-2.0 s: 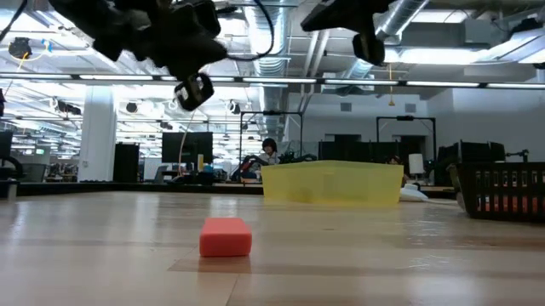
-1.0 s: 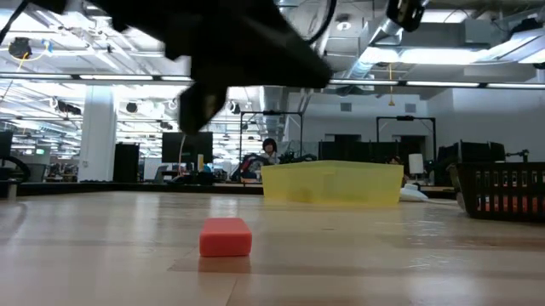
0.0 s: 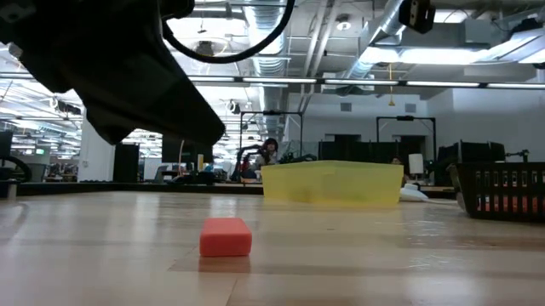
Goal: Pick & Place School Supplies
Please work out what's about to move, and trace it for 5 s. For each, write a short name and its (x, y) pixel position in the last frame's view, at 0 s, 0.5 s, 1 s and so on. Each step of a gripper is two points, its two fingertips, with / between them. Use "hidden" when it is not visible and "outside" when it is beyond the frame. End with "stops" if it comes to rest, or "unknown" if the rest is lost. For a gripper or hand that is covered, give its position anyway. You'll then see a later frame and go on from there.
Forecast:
red-orange rectangular eraser: (226, 237) (226, 237) (214, 229) (208, 225) (213, 224) (216, 224) stops
robot's left gripper: (222, 135)/(222, 135) (215, 199)/(215, 199) (192, 231)/(192, 231) (172, 251)/(172, 251) (196, 242)/(196, 242) (206, 238)/(206, 238) (196, 237)/(196, 237) (166, 86)/(166, 86) (208, 103)/(190, 82) (220, 117)/(186, 96) (220, 173)/(179, 160)

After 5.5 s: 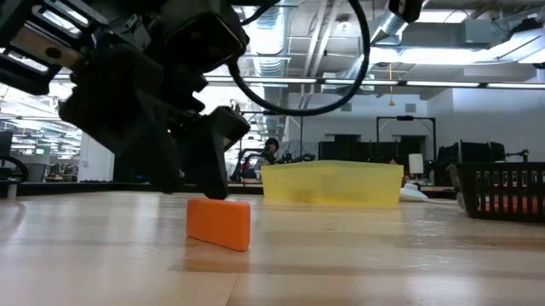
red-orange rectangular eraser: (218, 224) (240, 215) (267, 204) (362, 86) (446, 58) (502, 102) (519, 172) (523, 202) stops
robot's left gripper: (222, 191)/(177, 179) (217, 233)/(178, 229) (244, 217)/(241, 215) (358, 87)/(359, 85) (431, 59)/(432, 56) (508, 93)/(510, 89) (511, 132)/(515, 127) (507, 119)/(524, 99) outside outside outside

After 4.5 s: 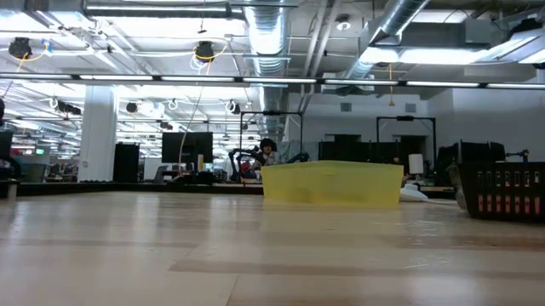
robot's left gripper: outside outside outside outside (142, 27)/(135, 14) (145, 58)/(138, 47) (145, 62)/(137, 52) (141, 57)/(132, 46) (140, 55)/(131, 44) (137, 38)/(127, 27) (137, 38)/(127, 26)
robot's right gripper: outside outside outside outside outside/(462, 7) (498, 53)/(482, 64) (507, 74)/(490, 85) outside outside (448, 47)/(439, 57) (431, 60)/(425, 69)

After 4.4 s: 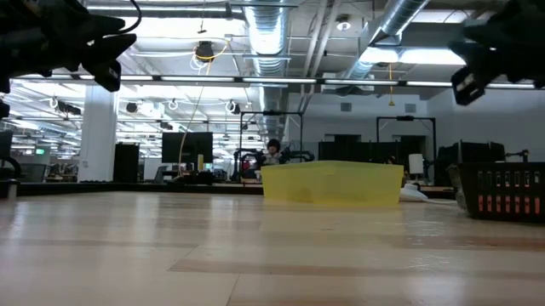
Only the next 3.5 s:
robot's left gripper: (137, 39)/(127, 27) (137, 38)/(127, 26) (138, 41)/(129, 30) (143, 54)/(134, 43) (146, 67)/(137, 56) stops
robot's right gripper: (467, 37)/(455, 48) (431, 60)/(425, 68) stops

